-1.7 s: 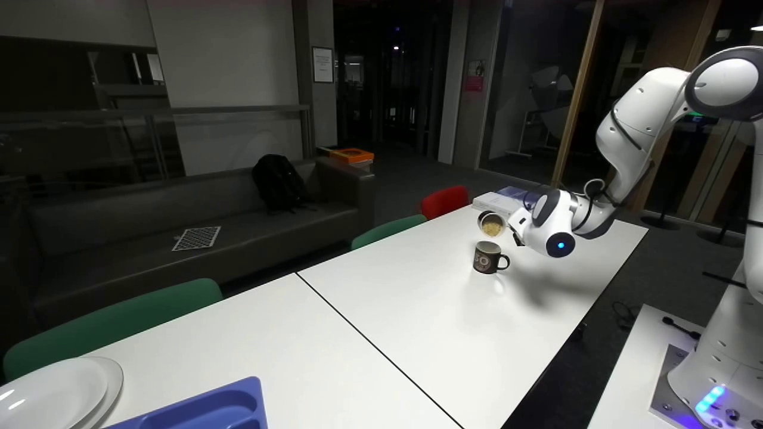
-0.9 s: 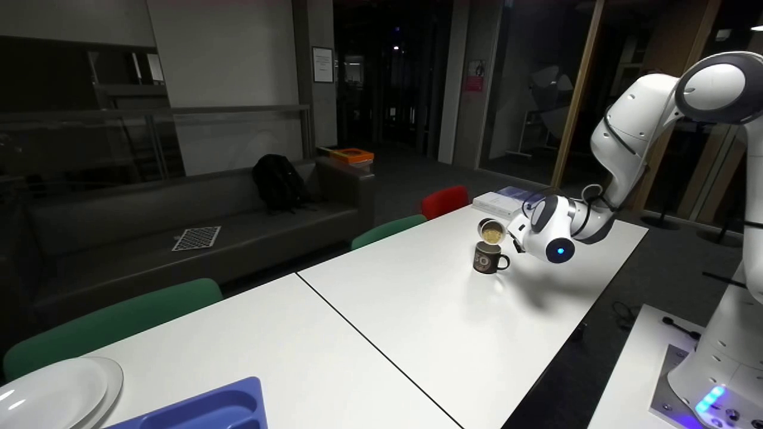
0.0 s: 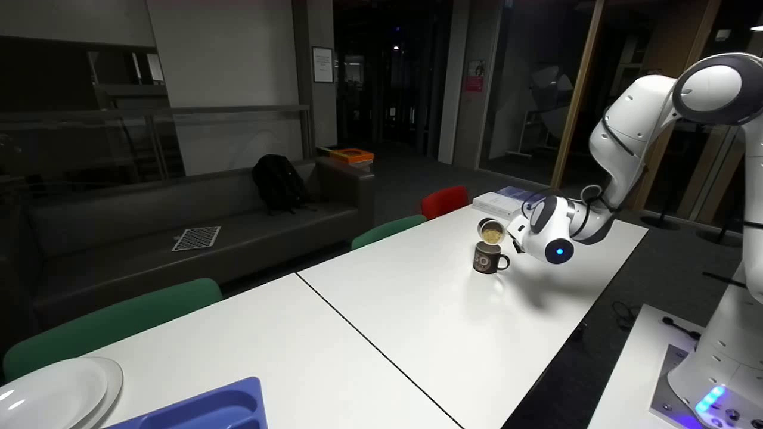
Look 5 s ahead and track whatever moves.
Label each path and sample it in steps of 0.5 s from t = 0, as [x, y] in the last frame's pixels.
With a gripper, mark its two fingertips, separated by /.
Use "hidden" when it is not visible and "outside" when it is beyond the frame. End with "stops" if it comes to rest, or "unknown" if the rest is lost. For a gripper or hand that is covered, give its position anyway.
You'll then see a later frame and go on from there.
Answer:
black mug with white handle: [490, 230] [490, 229] [490, 229] [489, 222] [491, 214] [491, 210] [491, 209] stops
gripper: [510, 229]/[510, 234] [510, 229]/[510, 234] [510, 228]/[510, 233] [508, 220]/[508, 225] [511, 211]/[511, 216] [511, 209]/[511, 214] [511, 209]/[511, 214] [511, 207]/[511, 211] [510, 205]/[510, 209] stops

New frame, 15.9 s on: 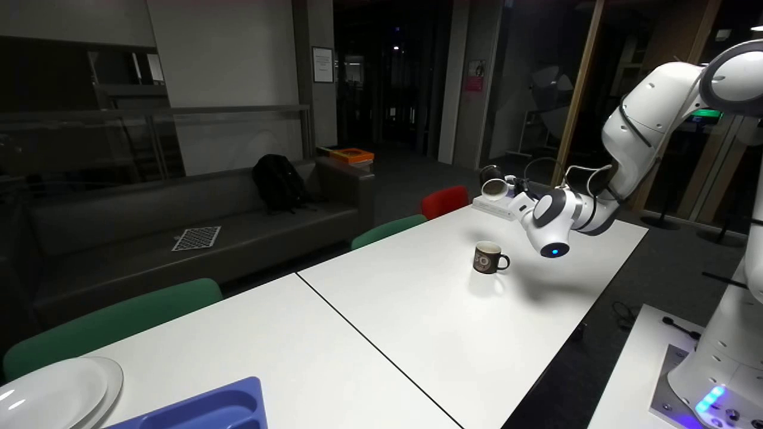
black mug with white handle: [492, 182] [494, 187] [498, 191] [503, 192] [508, 191] [511, 196] [513, 203] [515, 212] [515, 217] [515, 220] [510, 223]
gripper: [513, 180]/[513, 185] [514, 186]/[513, 190] [517, 189]/[517, 194] [522, 191]/[521, 196] [528, 193]/[527, 198] [531, 201]/[529, 206] [534, 210]/[532, 214] [535, 217]/[534, 221] [535, 222]/[534, 226] [535, 225]/[534, 229] [530, 228]/[528, 231]

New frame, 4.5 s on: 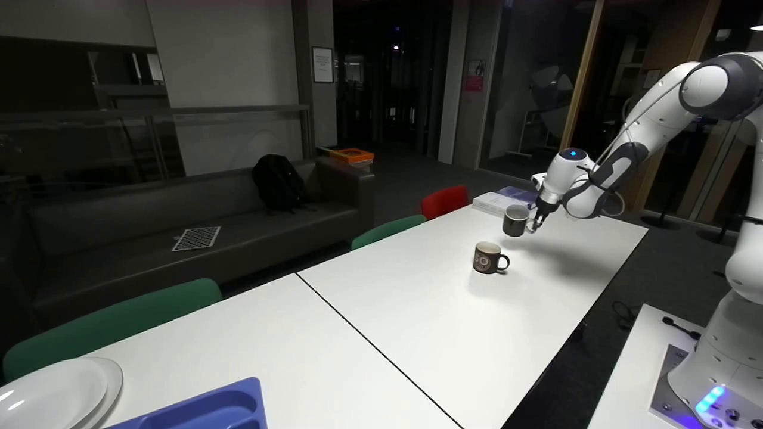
black mug with white handle: [515, 220] [509, 223] [512, 231] [515, 238] [516, 240] [515, 246] stops
gripper: [535, 226]/[534, 229] [529, 229]/[528, 232] [530, 236]/[529, 239] [536, 243]/[536, 245] [538, 245]/[537, 247] [537, 250]/[537, 253] [537, 253]/[536, 255] [537, 253]/[536, 256] [536, 249]/[536, 255] [536, 236]/[535, 248] [538, 215]/[536, 227]

